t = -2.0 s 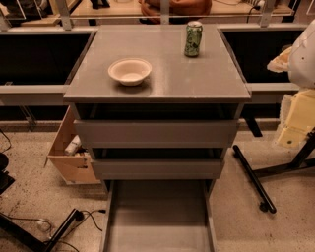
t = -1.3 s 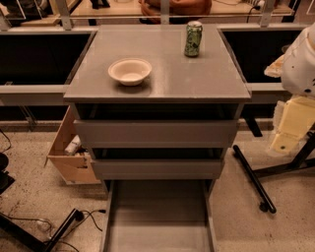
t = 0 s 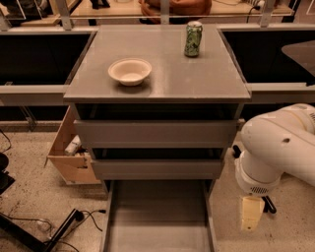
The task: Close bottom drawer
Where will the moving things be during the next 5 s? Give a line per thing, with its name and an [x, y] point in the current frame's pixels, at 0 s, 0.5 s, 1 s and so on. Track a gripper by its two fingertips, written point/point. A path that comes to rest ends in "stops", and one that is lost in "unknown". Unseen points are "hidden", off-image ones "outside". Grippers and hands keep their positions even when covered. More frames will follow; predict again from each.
robot gripper with yellow fingers: [238, 124]/[248, 230] [235, 138]/[243, 235] [231, 151]/[239, 240] [229, 209]/[238, 250] [227, 241]/[236, 250] [226, 246]/[236, 250] [225, 248]/[235, 250] outside outside outside outside

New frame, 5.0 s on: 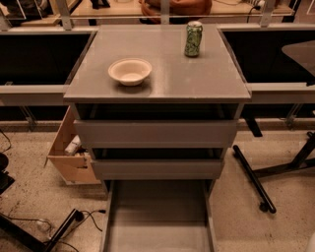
gray cabinet drawer: [158, 221] [158, 219] [158, 212] [158, 202] [158, 192] [158, 183] [158, 175] [158, 174] [158, 173] [158, 173] [158, 171]
robot gripper with yellow fingers: outside outside [186, 250]/[187, 250] [183, 239]/[184, 240] [180, 225]/[181, 228] [177, 213]/[178, 217] [175, 204]/[176, 208] [174, 202]/[175, 206] [174, 200]/[175, 204] [174, 199]/[174, 208] [175, 194]/[174, 217]

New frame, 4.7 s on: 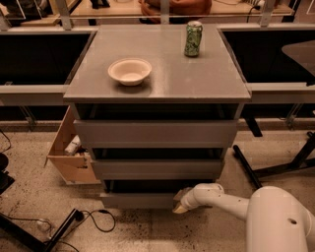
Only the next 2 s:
robot gripper with yellow fingers: [174, 198]/[173, 212] [175, 192]/[175, 219] [175, 191]/[175, 217] [176, 193]/[176, 210] [183, 193]/[183, 202]

